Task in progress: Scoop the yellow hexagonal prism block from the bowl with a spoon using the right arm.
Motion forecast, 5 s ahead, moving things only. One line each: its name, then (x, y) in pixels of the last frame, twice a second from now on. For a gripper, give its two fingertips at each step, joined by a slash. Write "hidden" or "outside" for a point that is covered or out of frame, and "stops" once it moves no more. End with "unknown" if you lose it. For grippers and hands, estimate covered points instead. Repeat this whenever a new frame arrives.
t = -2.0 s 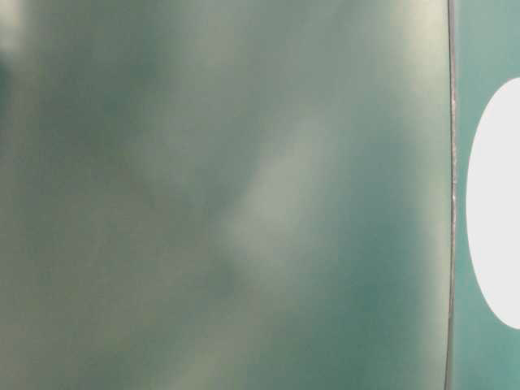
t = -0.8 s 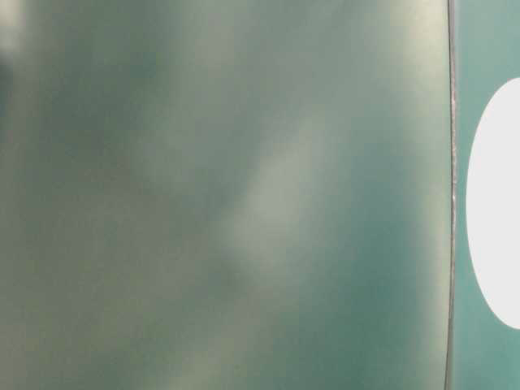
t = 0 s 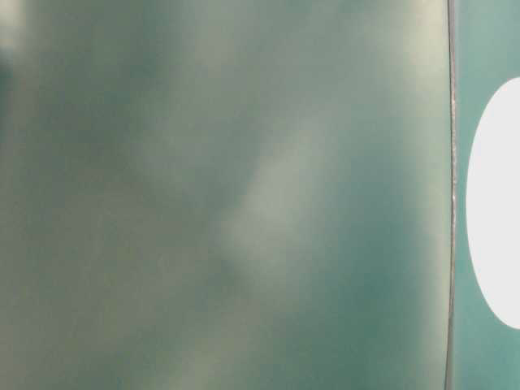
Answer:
red plastic spoon: hidden hidden hidden hidden hidden hidden hidden hidden (428, 46) (418, 73) (450, 89)
robot's right gripper: outside outside outside outside outside outside outside outside outside (361, 15)/(358, 33) (415, 70)/(409, 80)

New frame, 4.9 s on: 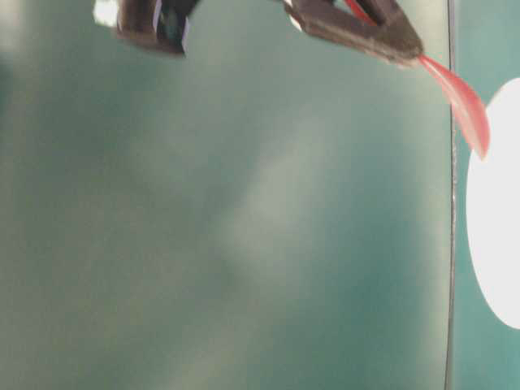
red plastic spoon: (447, 85) (461, 99) (461, 102) (457, 102) (456, 116) (459, 145) (464, 174) (465, 196) (466, 188) (468, 168) (430, 157)
robot's right gripper: (404, 53)/(398, 65) (457, 86)/(450, 95) (459, 91)/(451, 99) (487, 95)/(476, 102) (503, 118)/(491, 122) (483, 168)/(470, 166) (471, 191)/(459, 186) (461, 213)/(449, 205) (476, 214)/(461, 205) (488, 198)/(471, 190) (458, 173)/(441, 168)

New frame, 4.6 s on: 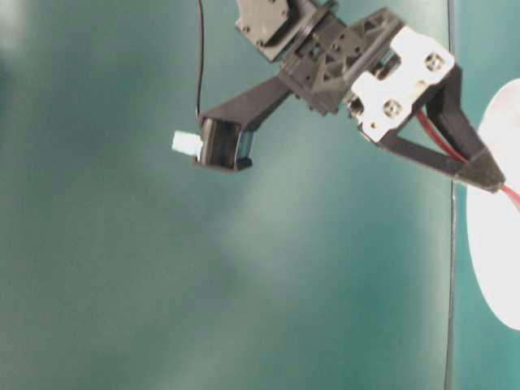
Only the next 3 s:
red plastic spoon: (469, 163) (422, 156) (375, 148) (333, 140) (315, 133) stops
yellow hexagonal prism block: hidden hidden hidden (336, 204) (317, 197) stops
robot's right gripper: (489, 194)/(471, 186) (449, 167)/(433, 162) (374, 134)/(366, 132) (307, 106)/(306, 109) (293, 99)/(294, 104) stops

